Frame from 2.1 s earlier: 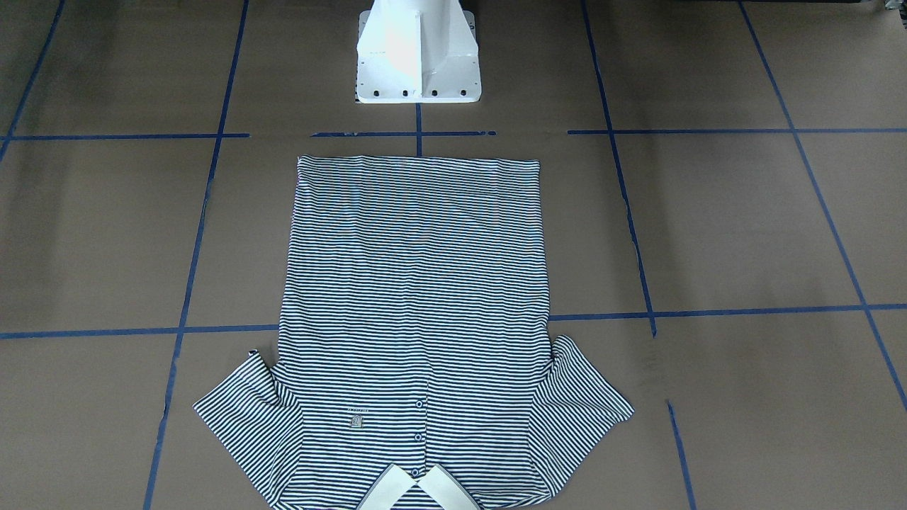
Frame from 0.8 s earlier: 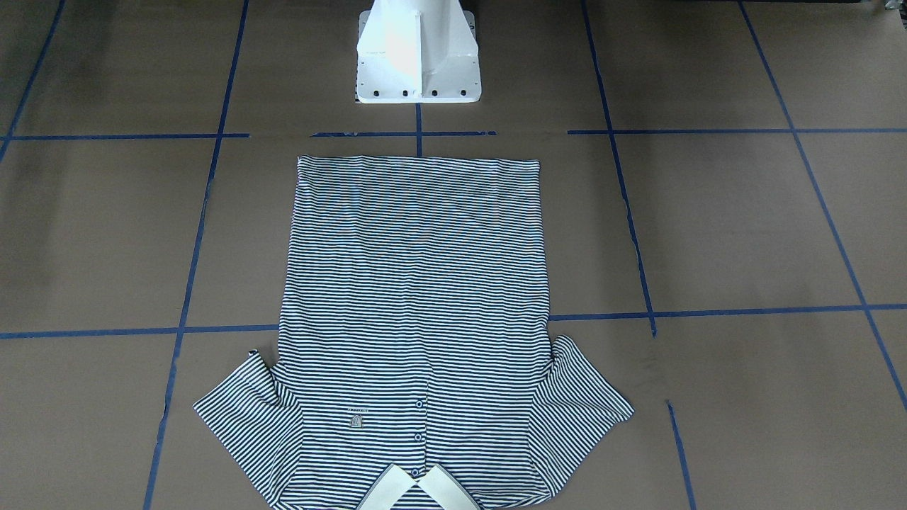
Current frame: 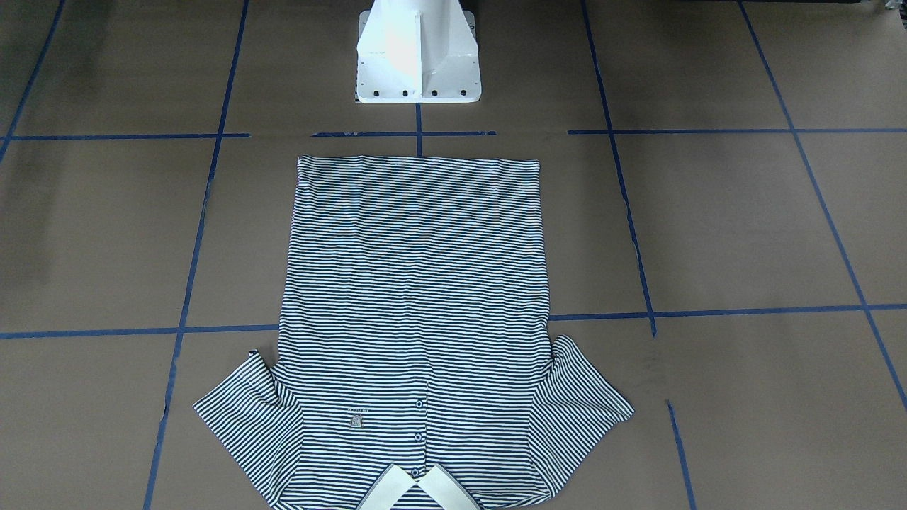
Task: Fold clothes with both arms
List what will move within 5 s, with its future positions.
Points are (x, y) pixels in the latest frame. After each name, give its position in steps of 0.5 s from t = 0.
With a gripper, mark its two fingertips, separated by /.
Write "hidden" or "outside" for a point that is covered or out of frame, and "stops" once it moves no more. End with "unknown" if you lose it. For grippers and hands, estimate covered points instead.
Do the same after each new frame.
robot's right gripper: outside outside outside (102, 306)/(49, 308) (201, 370)/(152, 367) (229, 401)/(183, 394) (223, 406)/(189, 400) (210, 405)/(204, 404) (239, 409)/(239, 409) (313, 409)/(313, 409) (330, 428)/(330, 428)

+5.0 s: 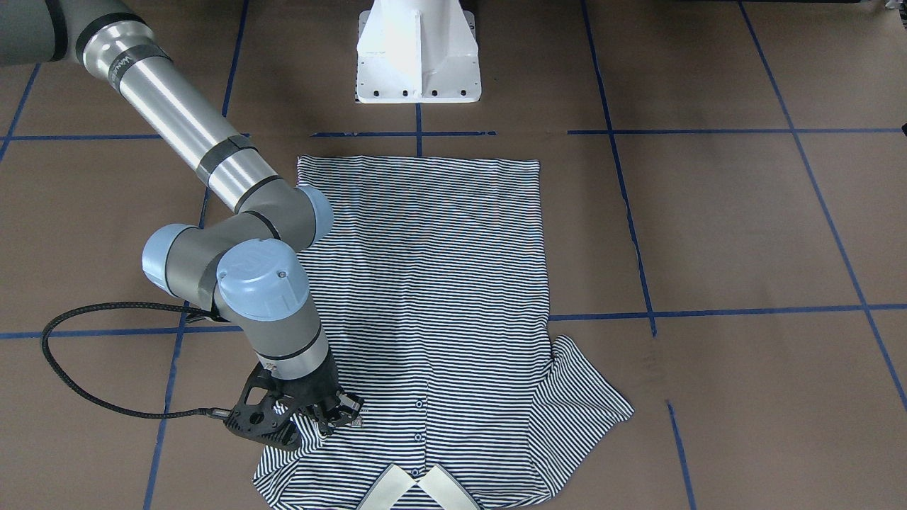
robot's left gripper: outside outside/(902, 164) (848, 278)/(800, 274) (723, 350)/(678, 355) (655, 391)/(616, 400) (640, 409)/(608, 416) (640, 409)/(612, 415) (634, 406)/(609, 411) (621, 411)/(620, 411) (597, 408)/(597, 408) (543, 402)/(542, 402)
robot's right gripper: (330, 428)/(330, 428) (358, 425)/(330, 418) (332, 400)/(279, 389) (236, 360)/(188, 351) (197, 338)/(149, 333) (191, 332)/(144, 329) (194, 332)/(147, 330) (195, 332)/(148, 330) (194, 332)/(147, 330) (198, 327)/(151, 326) (195, 323)/(148, 322)

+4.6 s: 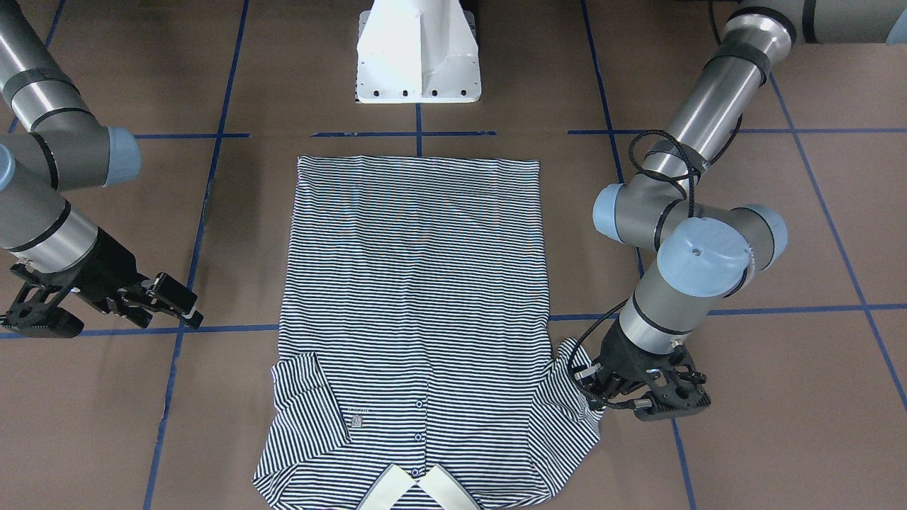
robot's left gripper: (591, 408)/(590, 408) (534, 403)/(533, 403) (512, 417)/(511, 417) (501, 419)/(500, 419) (498, 417)/(488, 418) (496, 336)/(468, 337) (529, 253)/(499, 250) (539, 234)/(506, 230) stops
robot's right gripper: (199, 324)/(152, 323) (194, 323)/(147, 322) (188, 322)/(142, 320) (186, 322)/(140, 320) (196, 320)/(150, 317) (262, 266)/(222, 260) (298, 188)/(265, 182) (318, 165)/(289, 157) (321, 165)/(294, 157) (316, 166)/(295, 159) (307, 162)/(306, 162)

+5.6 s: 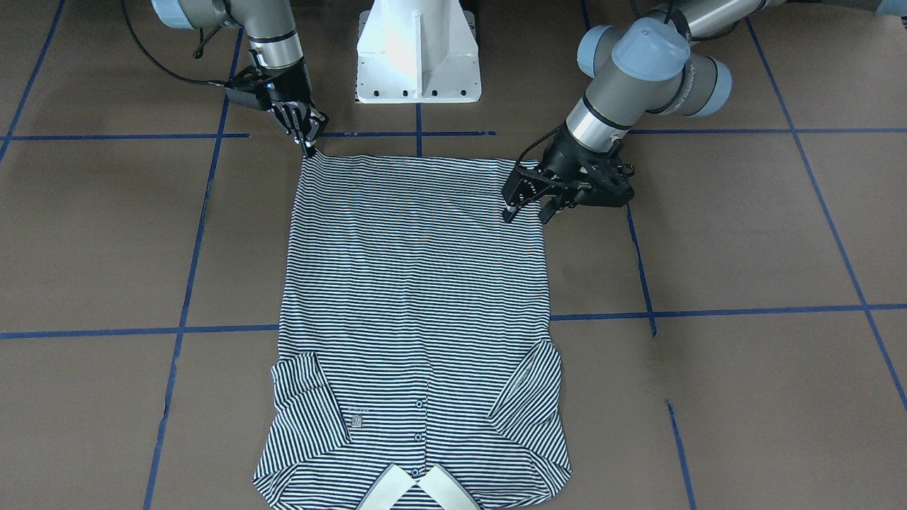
striped polo shirt: (417, 340) (417, 340) (417, 340) (417, 340) (417, 340) (417, 340) (417, 318) (418, 295) (418, 280) (419, 293) (419, 305)
robot's left gripper: (539, 202)/(508, 201) (538, 163)/(510, 167) (547, 165)/(521, 170) (548, 168)/(525, 173) (545, 170)/(527, 174) (540, 167)/(530, 169) (529, 158)/(529, 158) (523, 124)/(523, 124) (518, 69)/(518, 69) (518, 60)/(518, 60) (519, 140)/(519, 140)
robot's right gripper: (313, 153)/(312, 152) (313, 151)/(312, 151) (313, 151)/(312, 151) (313, 151)/(312, 151) (313, 151)/(312, 151) (313, 151)/(313, 151) (314, 150)/(313, 150) (309, 131)/(308, 131) (297, 92)/(296, 92) (293, 99)/(292, 99) (279, 160)/(279, 160)

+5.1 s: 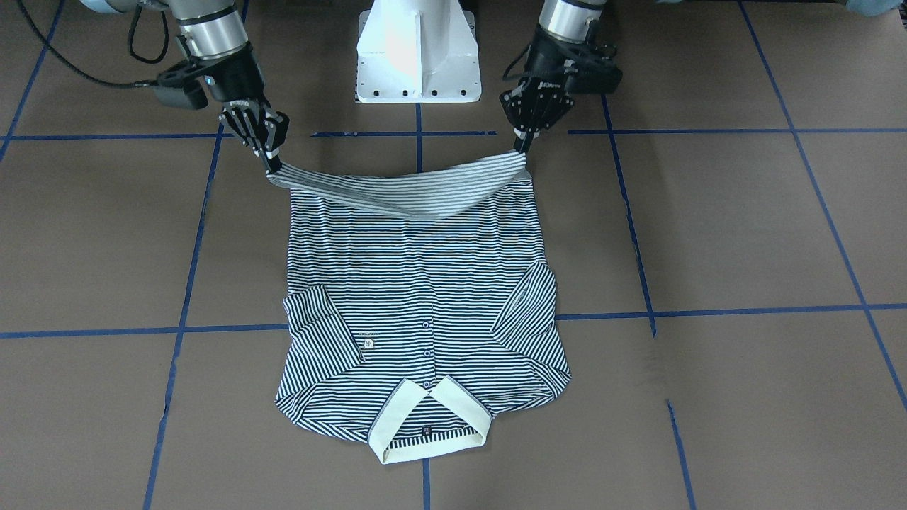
striped polo shirt: (419, 309) (422, 324) (424, 335) stops
robot's left gripper: (525, 174)/(525, 174) (572, 260)/(572, 260) (579, 321)/(578, 321) (576, 341)/(576, 341) (580, 346)/(579, 346) (580, 346)/(580, 347) (580, 345)/(570, 348) (573, 343)/(561, 346) stops
robot's right gripper: (270, 188)/(269, 188) (271, 307)/(270, 306) (279, 368)/(278, 368) (277, 392)/(276, 391) (279, 397)/(278, 396) (282, 400)/(273, 395) (297, 383)/(271, 370) (299, 300)/(272, 288) (306, 269)/(279, 255) stops

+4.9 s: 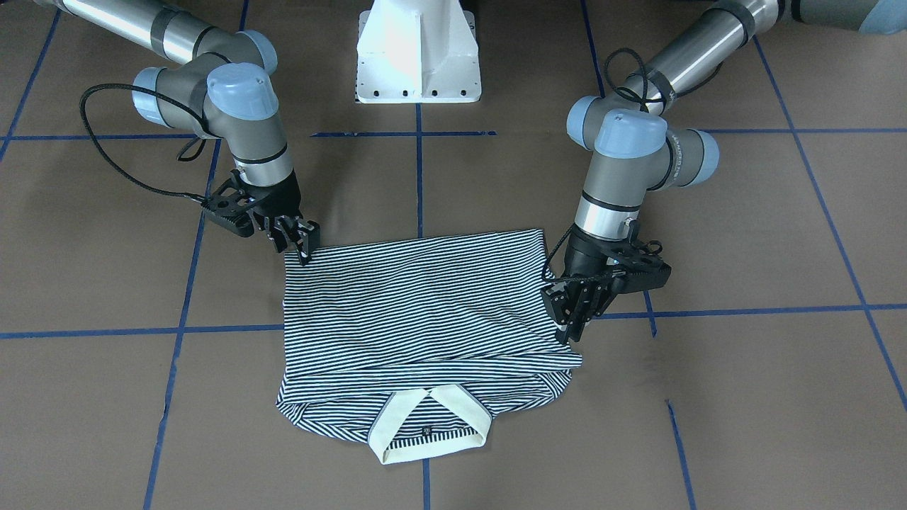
striped polo shirt: (424, 340) (424, 340) (421, 335) (392, 288) (356, 227) (347, 207) stops
robot's left gripper: (571, 342)/(559, 345) (572, 343)/(560, 345) (572, 343)/(560, 345) (558, 340)/(546, 341) (514, 298)/(491, 295) (503, 236)/(465, 231) (493, 178)/(461, 182) (507, 173)/(477, 180) (504, 166)/(476, 174) (501, 172)/(477, 178) (501, 176)/(479, 181)
robot's right gripper: (307, 262)/(283, 250) (303, 264)/(286, 255) (295, 256)/(294, 256) (294, 176)/(293, 175) (278, 85)/(278, 85) (292, 65)/(273, 56) (286, 114)/(253, 96) (286, 153)/(253, 137) stops

